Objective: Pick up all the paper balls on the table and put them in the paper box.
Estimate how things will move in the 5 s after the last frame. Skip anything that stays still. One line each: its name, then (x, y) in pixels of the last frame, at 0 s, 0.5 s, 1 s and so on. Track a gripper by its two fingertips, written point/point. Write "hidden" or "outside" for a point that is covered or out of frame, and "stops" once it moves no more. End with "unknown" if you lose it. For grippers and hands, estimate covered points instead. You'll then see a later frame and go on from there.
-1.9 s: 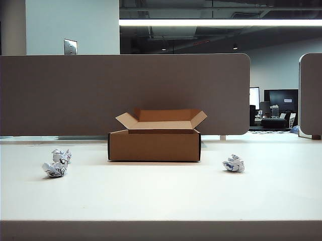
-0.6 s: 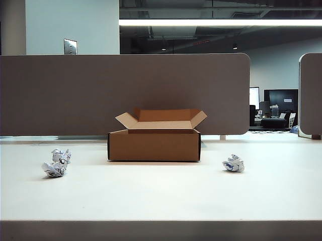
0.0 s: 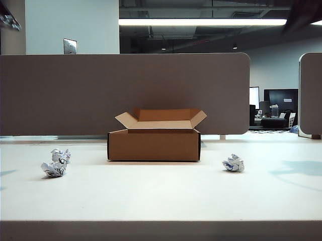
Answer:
crumpled paper ball with black print: (54, 169) (54, 169) (54, 169) (54, 169) (54, 169) (54, 169) (54, 169) (54, 169) (54, 169) (57, 168) (77, 124)
crumpled paper ball with blue print: (234, 164) (234, 164) (234, 164) (234, 164) (234, 164) (234, 164) (234, 164) (234, 164) (240, 165) (240, 165) (221, 131)
robot's left gripper: (17, 30)/(19, 29) (39, 96)/(46, 94) (42, 135)/(56, 132) (45, 155)/(63, 153) (47, 161)/(68, 162) (50, 172)/(70, 173) (46, 174)/(66, 175) (44, 175)/(65, 176) (46, 176)/(60, 177) (50, 176)/(58, 176) (68, 140)/(76, 140)
robot's right gripper: (282, 35)/(282, 35) (252, 101)/(254, 101) (229, 127)/(252, 127) (230, 139)/(254, 139) (225, 149)/(249, 149) (224, 146)/(248, 147) (216, 160)/(240, 162) (220, 168)/(245, 169) (231, 169)/(242, 170) (232, 168)/(239, 168) (219, 145)/(226, 145)

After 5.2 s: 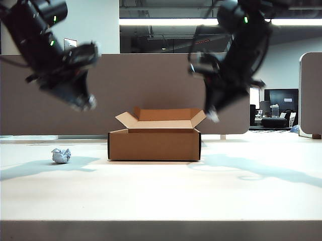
crumpled paper ball with black print: (86, 102) (129, 84) hidden hidden hidden hidden hidden hidden hidden hidden hidden
crumpled white paper ball: (61, 156) (61, 156) (61, 156) (58, 156) (54, 155) (69, 139) (92, 114) (104, 101) hidden hidden hidden
crumpled paper ball with blue print: (212, 114) (185, 84) hidden hidden hidden hidden hidden hidden hidden hidden hidden
robot's left gripper: (84, 109)/(91, 108) (125, 87)/(139, 79) (75, 112)/(92, 114) (56, 153)/(73, 158) (52, 143)/(68, 151) (45, 155)/(62, 161) (55, 158)/(63, 160) (133, 93)/(142, 89) (138, 87)/(143, 84) (114, 32)/(116, 31) outside
robot's right gripper: (204, 113)/(210, 114) (173, 85)/(185, 90) (180, 91)/(197, 95) (189, 103)/(207, 106) (189, 103)/(207, 106) (189, 103)/(207, 106) (194, 104)/(210, 106) (209, 99)/(225, 100) (210, 88)/(227, 89) (239, 23)/(241, 23) outside

